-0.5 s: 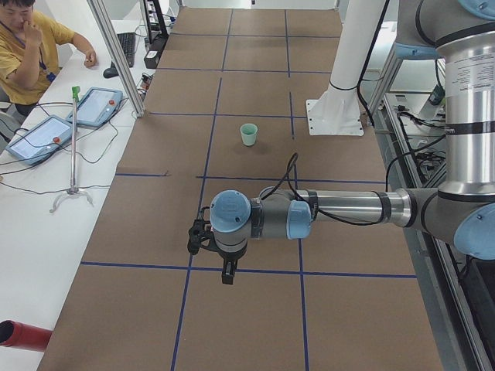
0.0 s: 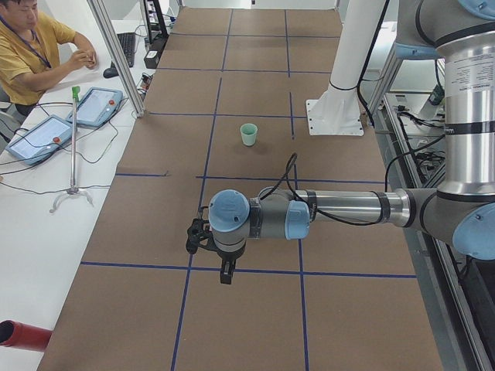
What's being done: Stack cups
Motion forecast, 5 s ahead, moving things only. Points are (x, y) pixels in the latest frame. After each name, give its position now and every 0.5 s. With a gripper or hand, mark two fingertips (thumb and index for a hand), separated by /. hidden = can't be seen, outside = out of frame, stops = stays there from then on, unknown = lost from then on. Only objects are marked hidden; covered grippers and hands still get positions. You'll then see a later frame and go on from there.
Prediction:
pale green cup: hidden hidden hidden (237, 214) (237, 214) (237, 211) (235, 195) (234, 177) (238, 154) (243, 131) (245, 124)
robot gripper: (225, 283)/(227, 274) (224, 264)/(226, 255) (223, 245)/(225, 236) (224, 232)/(226, 222) (229, 231)/(231, 219) (234, 227)/(235, 214) (233, 204)/(234, 195) (234, 181)/(235, 174) (240, 157)/(239, 151) (246, 133)/(244, 128) (249, 125)/(247, 120)

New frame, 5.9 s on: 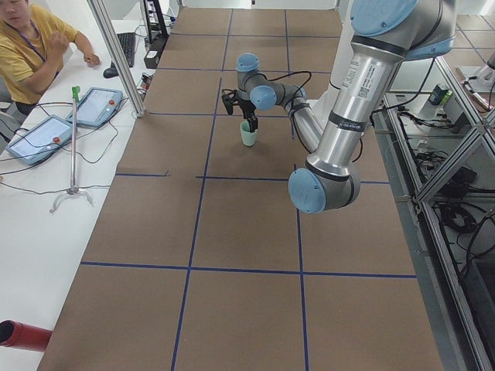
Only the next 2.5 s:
robot gripper: (253, 131)/(249, 126) (242, 178)/(241, 173) (232, 225)/(234, 220) (222, 269)/(227, 264) (225, 272)/(229, 267) (227, 275)/(231, 270)
hand on the left: (55, 32)/(61, 33) (46, 29)/(50, 26) (37, 25)/(39, 20) (28, 21)/(29, 13) stops

